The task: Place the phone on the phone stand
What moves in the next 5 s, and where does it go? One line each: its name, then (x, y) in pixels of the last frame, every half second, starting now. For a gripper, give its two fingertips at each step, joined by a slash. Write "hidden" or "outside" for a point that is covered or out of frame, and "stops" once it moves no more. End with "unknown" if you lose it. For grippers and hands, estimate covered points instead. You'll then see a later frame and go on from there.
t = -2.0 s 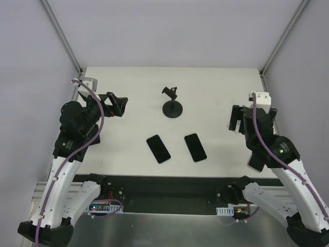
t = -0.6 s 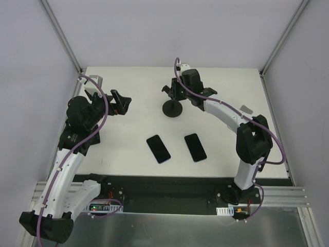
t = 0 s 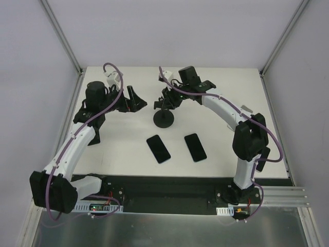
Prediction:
black round-base clamp stand: (163, 114) (159, 117) (157, 119) stops
blue-edged phone: (158, 149) (158, 149) (158, 149) (158, 149) (158, 149) (158, 149) (160, 149) (162, 150) (166, 150) (167, 143) (171, 131)
robot's left gripper: (134, 101)/(147, 102) (150, 110)/(155, 108) (154, 111)/(156, 110) (152, 113)/(157, 109) (134, 102)/(145, 100) (127, 100)/(140, 99) (127, 100)/(140, 99) (128, 101)/(141, 101) (136, 103)/(146, 104) (151, 107)/(160, 113) (158, 113)/(167, 118)
robot's right gripper: (163, 107)/(165, 104) (158, 113)/(159, 110) (158, 112)/(160, 107) (167, 121)/(181, 112) (153, 149)/(168, 141) (151, 154)/(166, 147) (153, 152)/(166, 147) (155, 150)/(166, 145) (163, 154)/(174, 148) (164, 150)/(175, 144) (168, 139)/(180, 133)

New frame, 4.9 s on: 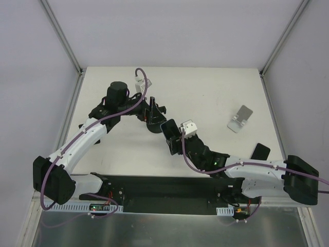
black round-base clamp stand: (157, 119) (157, 119) (157, 119) (157, 119) (157, 119) (156, 120) (154, 128) (153, 139) (153, 141) (152, 142) (148, 142)
blue-edged phone: (171, 132) (171, 124) (169, 122) (145, 109) (139, 107) (147, 111) (160, 121) (168, 124) (169, 125) (168, 127) (163, 127)
robot's left gripper: (158, 113)/(167, 118) (163, 119)/(168, 121) (167, 121)/(167, 121) (142, 106)/(143, 107) (137, 106)/(138, 106) (143, 109)/(144, 110) (159, 119)/(159, 119) (165, 119)/(165, 120) (167, 121)/(167, 122) (165, 120)/(165, 121) (161, 121)/(161, 122)
robot's right gripper: (168, 140)/(180, 134) (167, 132)/(180, 126) (163, 131)/(176, 124) (174, 124)/(189, 119) (164, 113)/(170, 110) (162, 112)/(165, 110) (163, 117)/(164, 117) (162, 122)/(162, 122) (162, 125)/(162, 124) (160, 126)/(160, 126) (156, 126)/(156, 126)

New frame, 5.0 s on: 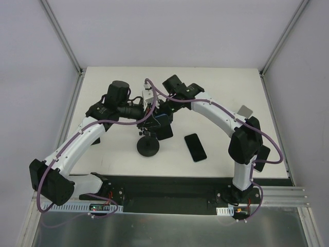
black round-base clamp stand: (148, 142) (149, 142) (150, 135) (146, 128) (136, 119) (142, 127) (144, 132) (144, 133) (144, 133) (144, 133) (147, 125)
blue-edged phone: (163, 127) (160, 128) (154, 125) (146, 120) (137, 107) (143, 114) (145, 120) (145, 123) (146, 123) (145, 124) hidden
robot's left gripper: (161, 122)/(161, 123) (157, 124)/(157, 124) (149, 121)/(149, 122) (144, 117)/(145, 118) (137, 108)/(138, 108) (140, 114)/(141, 114) (145, 116)/(145, 116) (142, 117)/(146, 120) (112, 89)/(133, 97) (115, 92)/(135, 99) (103, 93)/(121, 94)
robot's right gripper: (156, 127)/(156, 126) (156, 127)/(156, 127) (158, 121)/(158, 121) (159, 119)/(160, 119) (144, 133)/(158, 128) (167, 140)/(180, 128) (151, 131)/(161, 117) (146, 130)/(157, 117) (141, 131)/(154, 118) (135, 125)/(149, 111) (138, 116)/(150, 108)

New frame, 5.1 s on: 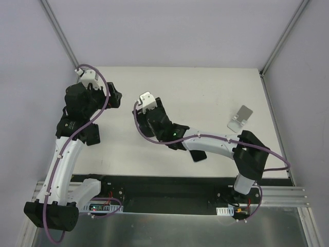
black round-base clamp stand: (148, 124) hidden hidden (167, 96) stops
silver phone stand: (240, 119) (240, 119) (240, 119) (240, 119) (240, 119) (240, 119) (240, 119) (240, 119) (211, 103) (193, 94) (193, 95)
robot's left gripper: (102, 93)/(121, 93) (105, 94)/(122, 94) (106, 95)/(123, 94) (107, 95)/(124, 94) (109, 95)/(125, 95) (110, 95)/(126, 95) (111, 95)/(127, 94) stops
robot's right gripper: (140, 111)/(153, 104) (157, 82)/(170, 79) (160, 78)/(174, 78) (161, 77)/(174, 78) (158, 77)/(173, 76) (185, 84)/(205, 82) (237, 104)/(252, 114) (238, 108)/(252, 118) (217, 97)/(227, 99) (189, 89)/(199, 89) (187, 94)/(203, 93)

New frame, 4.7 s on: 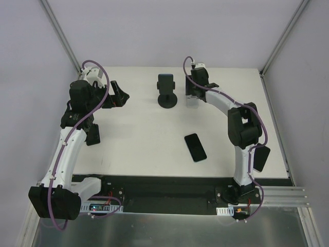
black phone: (195, 147) (195, 147) (195, 147) (195, 147) (195, 147) (194, 144) (194, 127) (193, 94) (195, 84) stops
robot's right gripper: (189, 91)/(199, 90) (190, 97)/(206, 96) (191, 141)/(205, 137) (186, 149)/(201, 144) (187, 149)/(201, 145) (189, 149)/(200, 145) (188, 129)/(200, 127) (187, 96)/(200, 97) (190, 84)/(202, 84) stops

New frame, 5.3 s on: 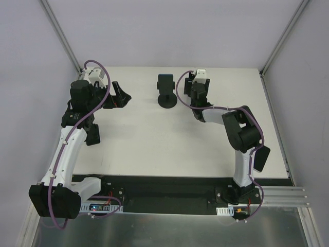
black folding phone stand: (91, 134) (91, 134) (91, 134) (91, 134) (91, 134) (91, 134) (92, 133) (114, 112) (132, 99) (139, 96) (140, 97)
robot's left gripper: (115, 96)/(130, 96) (115, 96)/(130, 96) (115, 96)/(131, 96) (100, 101)/(118, 98) (81, 126)/(100, 122) (79, 132)/(97, 128) (83, 130)/(96, 128) (98, 116)/(110, 114) (126, 94)/(138, 93) (133, 93)/(145, 92) (130, 94)/(146, 94)
robot's right gripper: (190, 83)/(201, 84) (190, 84)/(202, 85) (189, 85)/(205, 86) (179, 105)/(196, 103) (161, 143)/(173, 132) (165, 144)/(177, 132) (166, 144)/(178, 132) (171, 140)/(184, 129) (180, 134)/(196, 125) (183, 132)/(199, 124) (183, 132)/(199, 124)

